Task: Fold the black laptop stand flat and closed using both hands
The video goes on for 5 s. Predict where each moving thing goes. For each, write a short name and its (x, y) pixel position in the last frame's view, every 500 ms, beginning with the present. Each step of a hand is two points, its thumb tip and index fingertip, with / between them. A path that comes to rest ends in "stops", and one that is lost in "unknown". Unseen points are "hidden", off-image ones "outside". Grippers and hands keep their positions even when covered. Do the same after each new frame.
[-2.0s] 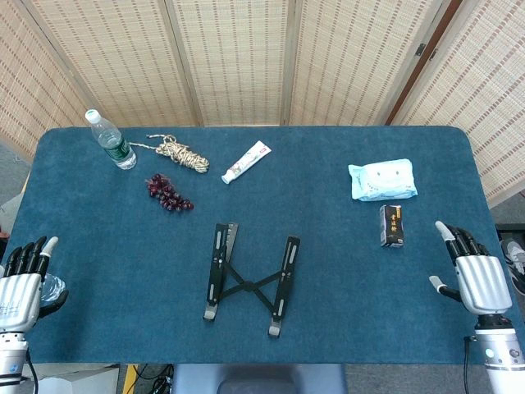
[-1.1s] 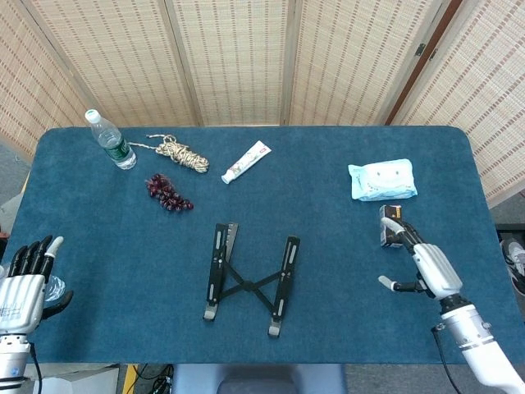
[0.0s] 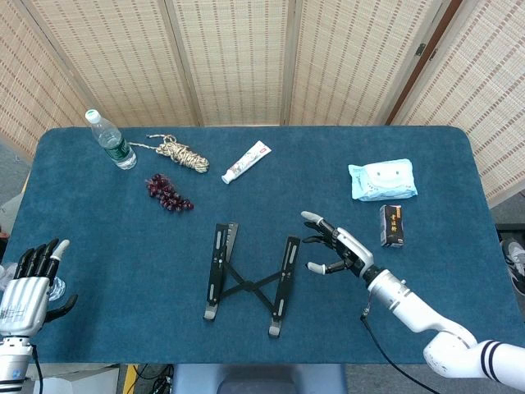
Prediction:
black folding laptop stand: (250, 278) (250, 278) (245, 286) (242, 290) stops
left robot hand: (76, 295)/(67, 240) (77, 297)/(68, 242) (78, 298)/(69, 243) (77, 299)/(69, 244) (77, 299)/(68, 245) (78, 300)/(69, 245) (79, 300)/(71, 246) (81, 301)/(74, 246) (82, 301)/(75, 247) (83, 301)/(75, 248) (94, 300)/(91, 246)
right robot hand: (308, 265)/(302, 213) (293, 276)/(282, 225) (291, 310)/(268, 251) (287, 339)/(257, 276) (288, 357)/(253, 291) (289, 355)/(257, 288) (290, 351)/(262, 285) (290, 351)/(265, 287) (290, 350)/(268, 289) (287, 351)/(267, 293) (291, 348)/(271, 287)

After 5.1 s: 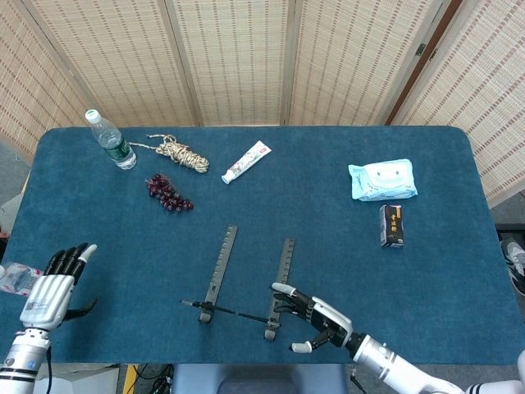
left robot hand: (96, 300)/(95, 245) (133, 296)/(147, 251) (157, 306)/(175, 277) (171, 315)/(187, 289) (182, 323)/(199, 297) (187, 327)/(204, 301) (188, 332)/(204, 306) (183, 329)/(200, 301) (166, 310)/(181, 279) (146, 297)/(157, 261) (140, 295)/(151, 259)
right robot hand: (292, 347)/(272, 286) (311, 315)/(295, 243) (318, 303)/(304, 229) (322, 304)/(309, 231) (322, 303)/(311, 231) (323, 302)/(312, 230) (324, 303)/(314, 232) (323, 307)/(310, 236) (310, 324)/(290, 256) (292, 337)/(265, 275) (282, 305)/(266, 247)

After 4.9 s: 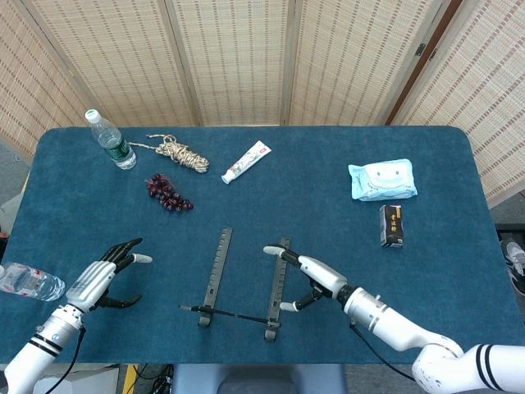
black folding laptop stand: (241, 292) (241, 292) (241, 292) (238, 292) (239, 286) (242, 282) (242, 282) (242, 282) (241, 282) (230, 281) (227, 281)
left robot hand: (141, 295)/(152, 259) (136, 294)/(148, 259) (138, 295)/(149, 259) (136, 295)/(147, 260) (138, 293)/(149, 258) (141, 288)/(154, 255) (143, 288)/(155, 255) (141, 289)/(153, 257) (142, 289)/(155, 256) (144, 284)/(156, 251) (152, 279)/(167, 236)
right robot hand: (281, 305)/(264, 249) (290, 305)/(273, 242) (299, 332)/(271, 271) (270, 321)/(248, 262) (281, 288)/(269, 230) (303, 277)/(288, 221) (310, 268)/(283, 223) (298, 260)/(271, 217) (287, 255)/(262, 212) (269, 246)/(245, 204) (264, 252)/(237, 210)

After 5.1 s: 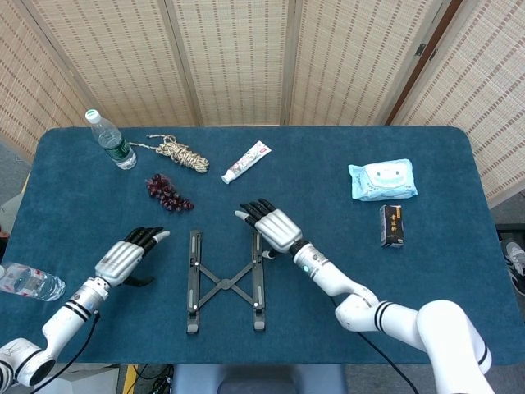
left robot hand: (153, 278)/(169, 232) (168, 272)/(183, 227) (178, 267)/(192, 222) (183, 266)/(195, 222) (184, 267)/(195, 222) (186, 268)/(199, 223) (190, 269)/(204, 226) (194, 271)/(209, 229) (190, 268)/(202, 225) (179, 261)/(187, 215) (159, 256)/(160, 207)
right robot hand: (263, 254)/(235, 213) (267, 277)/(229, 240) (267, 288)/(227, 257) (264, 290)/(224, 259) (261, 288)/(221, 257) (256, 287)/(217, 257) (250, 286)/(211, 256) (244, 284)/(205, 253) (244, 286)/(203, 256) (247, 289)/(203, 261) (253, 295)/(202, 277)

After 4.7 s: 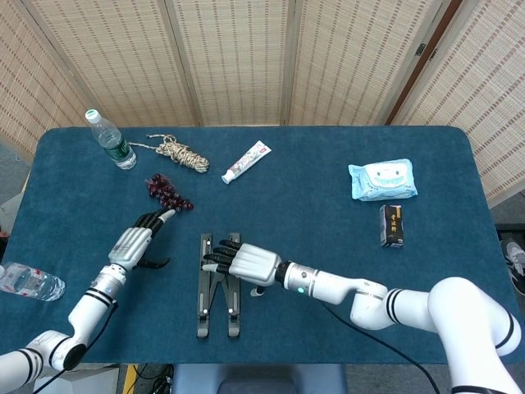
black folding laptop stand: (219, 284) (219, 284) (219, 284) (219, 284) (218, 284) (223, 285) (232, 285) (237, 284) stops
left robot hand: (170, 259)/(175, 211) (153, 254)/(151, 205) (145, 252)/(141, 204) (142, 251)/(137, 203) (143, 251)/(138, 203) (147, 252)/(142, 204) (150, 253)/(146, 205) (150, 253)/(148, 205) (143, 254)/(140, 205) (118, 262)/(111, 211) (93, 271)/(81, 218)
right robot hand: (252, 293)/(203, 268) (254, 296)/(201, 284) (247, 292)/(195, 285) (241, 291)/(190, 285) (237, 290)/(187, 281) (244, 290)/(199, 282) (248, 288)/(214, 281) (250, 285)/(213, 275) (278, 269)/(238, 247) (347, 263)/(323, 222) (411, 266)/(405, 209)

